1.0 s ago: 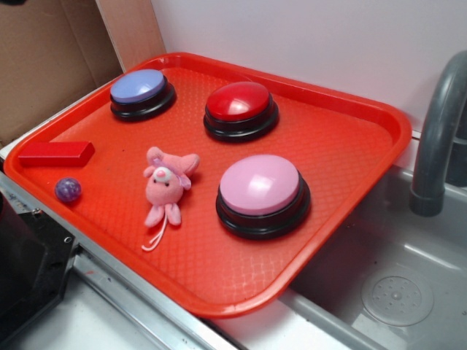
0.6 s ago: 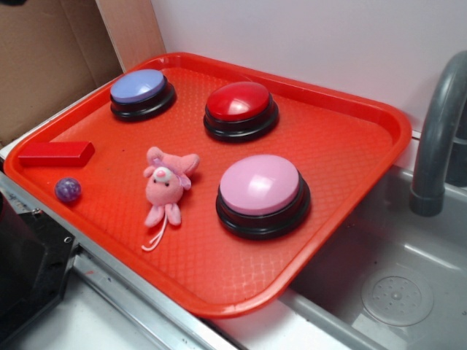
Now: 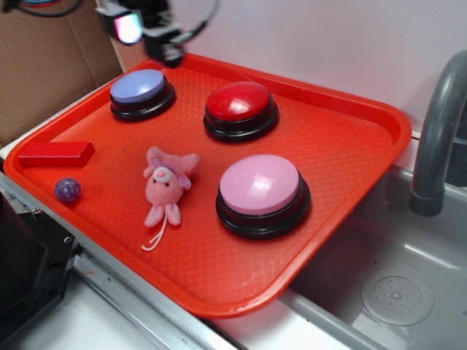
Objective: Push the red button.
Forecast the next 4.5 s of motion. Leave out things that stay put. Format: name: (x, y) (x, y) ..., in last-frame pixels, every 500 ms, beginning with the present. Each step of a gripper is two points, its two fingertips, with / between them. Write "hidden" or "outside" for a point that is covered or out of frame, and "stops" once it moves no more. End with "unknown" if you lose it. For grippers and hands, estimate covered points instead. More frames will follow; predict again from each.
robot's right gripper: (139, 52)/(173, 71) (223, 58)/(265, 72) (232, 66)/(275, 79) (210, 98)/(252, 114) (218, 78)/(258, 94) (197, 46)/(237, 61) (192, 35)/(233, 47) (168, 31)/(208, 41) (159, 33)/(197, 44) (151, 20)/(189, 32)

